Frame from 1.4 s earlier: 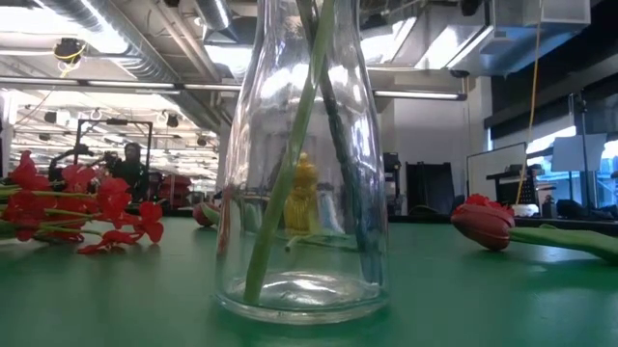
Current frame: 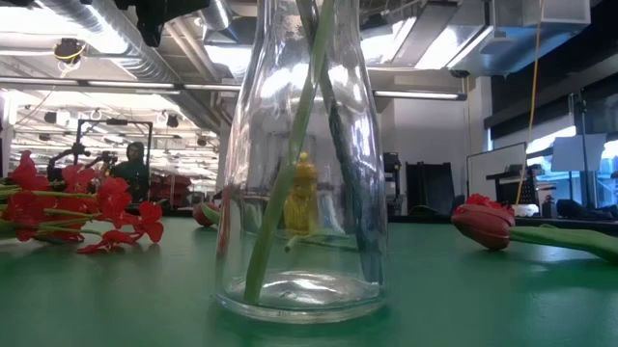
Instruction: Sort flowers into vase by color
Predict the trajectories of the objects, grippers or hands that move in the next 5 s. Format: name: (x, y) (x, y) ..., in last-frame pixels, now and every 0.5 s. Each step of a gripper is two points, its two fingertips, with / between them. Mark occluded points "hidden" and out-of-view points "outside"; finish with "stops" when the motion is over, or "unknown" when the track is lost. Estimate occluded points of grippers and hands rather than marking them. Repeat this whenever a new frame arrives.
flower with dark green stem: hidden hidden hidden (307, 51) (295, 77) (284, 103) (279, 114) stops
flower with light green stem: (292, 157) (295, 142) (298, 128) (301, 119) (305, 135) (308, 152) (310, 158) stops
robot's left gripper: (209, 1)/outside (209, 2)/outside (209, 2)/outside (209, 2)/outside (209, 2)/outside (209, 6)/outside (206, 21)/(202, 0) (205, 23)/(202, 2) (204, 26)/(201, 6) stops
robot's right gripper: outside outside outside outside outside outside outside/(435, 43) outside/(601, 199) outside outside outside

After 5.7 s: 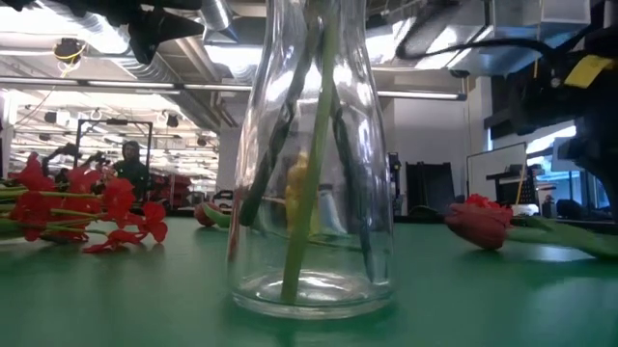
red tulip: (523, 231) (469, 136) hidden hidden hidden hidden hidden hidden hidden hidden hidden
robot's left gripper: (204, 29)/(201, 8) (203, 30)/(200, 9) (204, 31)/(201, 10) (217, 38)/(212, 20) (229, 63)/(227, 49) (241, 98)/(241, 87) stops
robot's right gripper: outside (479, 141)/(479, 140) (369, 80)/(369, 81) (310, 20)/(310, 20) outside (307, 31)/(307, 31) (315, 22)/(315, 22) (312, 41)/(312, 41) (314, 26)/(314, 26) (312, 41)/(312, 41) (307, 81)/(308, 86)

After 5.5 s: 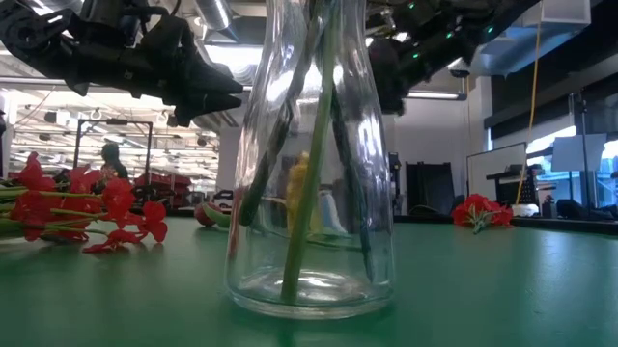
red flower sprig: (482, 213) (482, 213) (482, 213) (482, 213) (482, 213) (482, 213) (481, 213) (476, 214) (464, 213) (421, 165) (375, 60)
robot's left gripper: (240, 102)/(242, 90) (240, 102)/(241, 91) (240, 103)/(241, 92) (238, 110)/(240, 100) (238, 110)/(240, 100) (238, 111)/(240, 101) (237, 114)/(239, 104) (237, 114)/(239, 103) (237, 114)/(239, 103) (239, 104)/(240, 93) (248, 69)/(246, 54)
robot's right gripper: (345, 103)/(353, 118) (360, 89)/(369, 103) (329, 85)/(333, 105) (350, 72)/(354, 92) (389, 114)/(399, 125) (450, 186)/(473, 188) (462, 210)/(490, 214) (468, 223)/(497, 225) (474, 230)/(485, 231) (425, 178)/(425, 178) (373, 75)/(373, 76)

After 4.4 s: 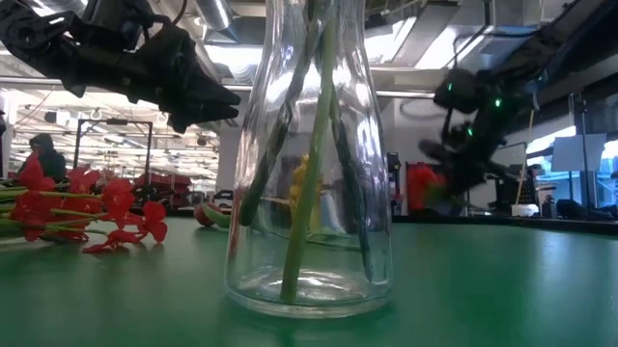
red flower sprig: (432, 191) (380, 64) (355, 46) (335, 49) (321, 55) (316, 71) (314, 87) (313, 100) (313, 108) stops
robot's left gripper: (237, 112)/(239, 101) (247, 70)/(245, 55) (247, 74)/(246, 60) (246, 78)/(244, 65) (245, 84)/(244, 70) (245, 88)/(243, 74) (244, 90)/(243, 77) (244, 90)/(243, 77) (244, 91)/(243, 78) (227, 132)/(226, 117) (161, 169)/(162, 156)
robot's right gripper: (445, 200)/(447, 201) (376, 85)/(377, 85) (350, 69)/(350, 69) (314, 62)/(314, 62) (302, 71)/(302, 71) (300, 87)/(300, 87) (302, 90)/(302, 92) (304, 91)/(307, 102) (325, 91)/(329, 109) (351, 115)/(356, 135) (356, 123)/(363, 141)

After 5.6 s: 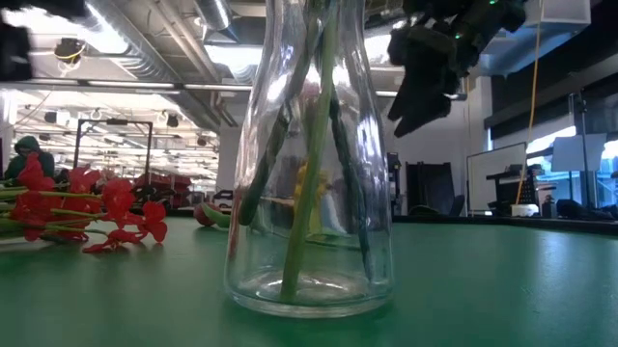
red flower bunch with branching stems: (75, 208) (75, 208) (74, 208) (111, 202) (175, 83) hidden hidden hidden (304, 34) (304, 45) (303, 63)
robot's left gripper: outside outside outside outside (168, 103)/(168, 102) outside (287, 14)/(287, 14) (305, 41)/(306, 41) (306, 52)/(306, 52) (307, 63)/(307, 63) (313, 94)/(313, 94)
robot's right gripper: (390, 121)/(398, 137) (404, 123)/(412, 149) (403, 123)/(410, 148) (401, 126)/(409, 147) (387, 95)/(390, 122) (389, 118)/(395, 135) (390, 120)/(395, 137) stops

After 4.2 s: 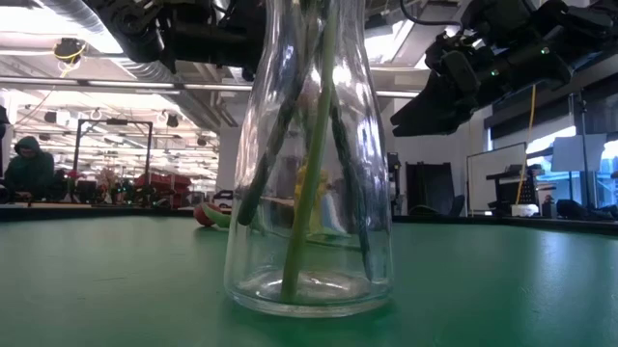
red flower bunch with branching stems: (304, 34) (304, 52) (304, 76) (307, 103) stops
robot's left gripper: (306, 58)/(306, 58) (311, 87)/(312, 87) (309, 108)/(310, 108) (298, 118)/(304, 118) (283, 109)/(293, 107) (251, 100)/(259, 96) (240, 97)/(246, 87) (251, 82)/(257, 72) (288, 108)/(297, 101) (304, 112)/(314, 104) (314, 98)/(319, 94)
robot's right gripper: (391, 123)/(395, 136) (391, 123)/(395, 136) (391, 123)/(395, 136) (390, 124)/(395, 136) (390, 124)/(395, 136) (390, 124)/(395, 136) (398, 136)/(406, 154) (389, 149)/(399, 168) (379, 134)/(388, 155) stops

